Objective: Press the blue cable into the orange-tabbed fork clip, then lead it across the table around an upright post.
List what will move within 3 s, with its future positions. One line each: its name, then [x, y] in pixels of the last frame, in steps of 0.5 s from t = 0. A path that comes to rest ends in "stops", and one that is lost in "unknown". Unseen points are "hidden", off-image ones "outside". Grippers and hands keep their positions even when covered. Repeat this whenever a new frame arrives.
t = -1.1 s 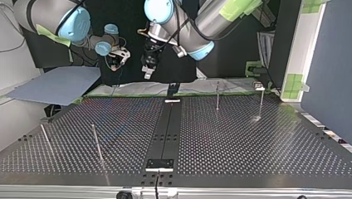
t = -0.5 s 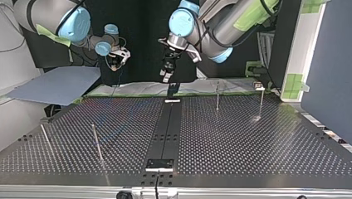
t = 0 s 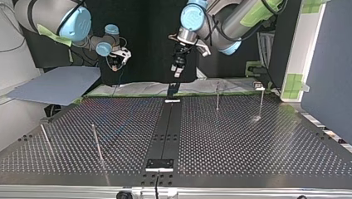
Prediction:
robot's left gripper: [175, 74] [183, 66] [186, 62] stops

